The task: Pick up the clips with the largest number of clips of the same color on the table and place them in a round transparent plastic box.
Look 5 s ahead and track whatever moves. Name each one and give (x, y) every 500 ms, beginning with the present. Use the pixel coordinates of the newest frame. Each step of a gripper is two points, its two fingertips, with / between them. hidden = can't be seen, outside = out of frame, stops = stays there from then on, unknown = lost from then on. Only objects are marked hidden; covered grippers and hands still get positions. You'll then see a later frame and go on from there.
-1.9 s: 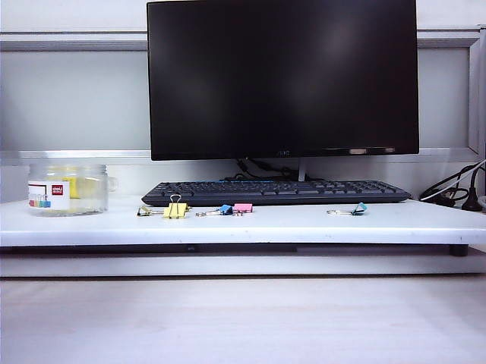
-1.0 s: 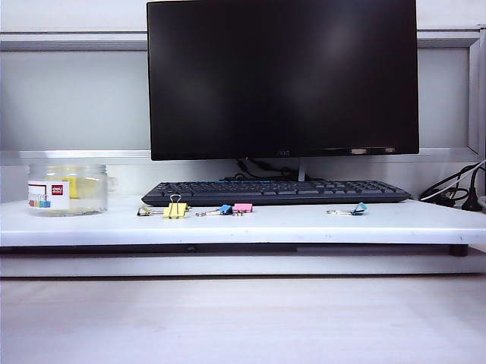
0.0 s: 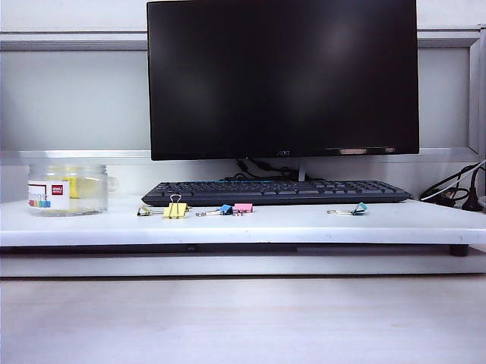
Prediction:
robot's left gripper: outside outside outside outside/(12, 105) outside/(42, 126) (5, 147)/(48, 111) stops
robot's right gripper: outside (327, 31)/(346, 56) (260, 82)/(275, 103) (222, 118)/(234, 139) (195, 143)/(207, 161) (159, 153)/(173, 173) (160, 187)/(177, 203) (163, 191)/(180, 205) (162, 194)/(177, 207) (164, 198)/(175, 208) (169, 205)/(175, 210)

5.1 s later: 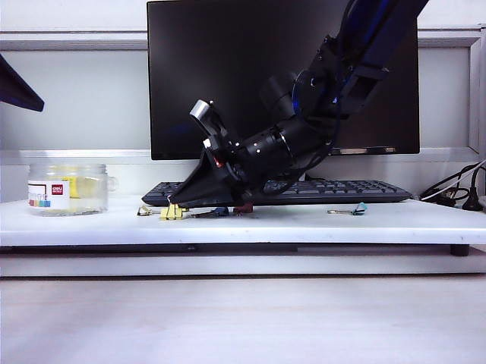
yellow binder clip: (171, 211) (173, 209) (169, 200) (160, 171) (120, 132) (84, 135) (75, 134) (77, 154) (83, 190) (85, 202) (85, 202)
robot's left gripper: (6, 146)/(48, 109) (6, 146)/(48, 109) (6, 146)/(48, 109) (6, 146)/(48, 109) (3, 147)/(46, 113) outside/(32, 130) outside/(32, 131) outside/(32, 131) outside/(32, 131) outside/(35, 126) outside/(38, 123)
robot's right gripper: (169, 206)/(176, 210) (173, 211)/(174, 211) (173, 207)/(173, 208) (159, 167)/(159, 167) (119, 125)/(119, 125) (82, 126)/(82, 126) (75, 126)/(75, 126) (75, 145)/(76, 145) (71, 142)/(80, 148) (133, 131)/(140, 138) (143, 161)/(152, 169)

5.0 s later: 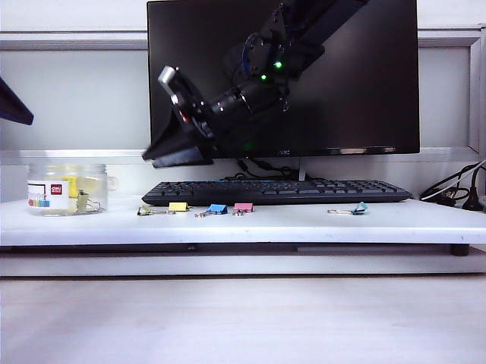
yellow binder clip: (179, 207) (181, 207) (185, 206) (191, 206) (191, 206) (190, 206) (186, 206) (187, 206) (190, 195) (155, 151) (94, 98)
robot's left gripper: outside/(38, 123) outside/(39, 122) outside/(39, 121) outside/(39, 121) outside/(39, 122) outside/(39, 125) outside/(39, 125) outside/(38, 126) outside/(38, 126) outside/(38, 127) outside/(31, 136)
robot's right gripper: (141, 159)/(150, 167) (181, 195)/(198, 199) (165, 204)/(189, 208) (176, 200)/(202, 204) (175, 203)/(203, 206) (172, 213)/(193, 214) (175, 214)/(191, 215) (177, 214)/(191, 215) (185, 200)/(199, 201) (145, 151)/(159, 156) (86, 97)/(100, 107)

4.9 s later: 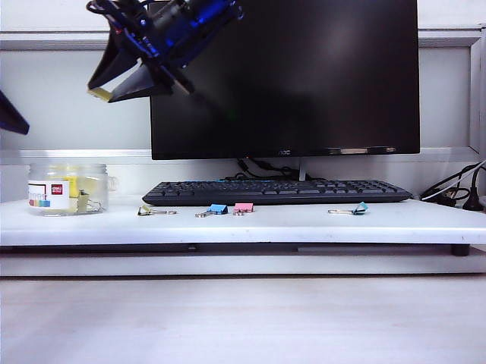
yellow binder clip: (100, 94) (77, 111) (66, 145) (66, 167) (66, 190) (67, 207) stops
robot's left gripper: outside/(33, 133) outside/(27, 145) outside/(20, 153) outside/(20, 153) outside/(20, 153) outside/(20, 153) outside/(26, 142) outside/(40, 123) (9, 151)/(49, 111) (12, 150)/(51, 108) (16, 149)/(52, 105)
robot's right gripper: (92, 90)/(106, 100) (67, 105)/(80, 117) (56, 138)/(68, 149) (70, 142)/(82, 152) (70, 146)/(87, 159) (84, 150)/(100, 163) (122, 100)/(135, 112) (141, 153)/(155, 162) (156, 186)/(171, 192) (145, 196)/(158, 198) (143, 196)/(156, 195)

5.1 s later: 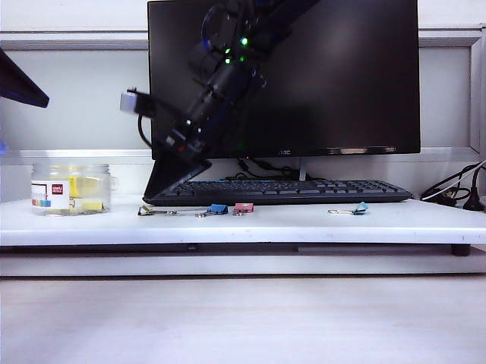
yellow binder clip: (152, 212) (152, 212) (152, 212) (153, 211) (148, 197) (116, 118) (90, 109) (77, 134) (75, 134) (74, 136) (76, 144)
robot's right gripper: (143, 198)/(155, 196) (129, 207)/(141, 203) (136, 216)/(144, 213) (137, 214)/(143, 212) (132, 201)/(139, 200) (100, 108)/(108, 111) (62, 101)/(70, 105) (62, 125)/(71, 130) (61, 123)/(70, 127) (61, 125)/(70, 129) (62, 137)/(72, 141)

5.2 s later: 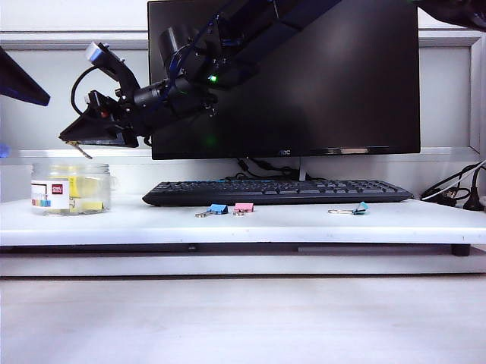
yellow binder clip: (77, 147) (74, 148) (70, 210) stops
robot's left gripper: (18, 152)/(53, 103) (18, 152)/(53, 103) (18, 152)/(53, 103) (27, 133)/(60, 84) (39, 95)/(68, 47) (22, 15)/outside outside outside outside outside outside
robot's right gripper: (62, 137)/(72, 141) (60, 135)/(75, 140) (61, 135)/(76, 141) (107, 76)/(120, 82) (184, 17)/(195, 23) outside outside outside outside outside outside

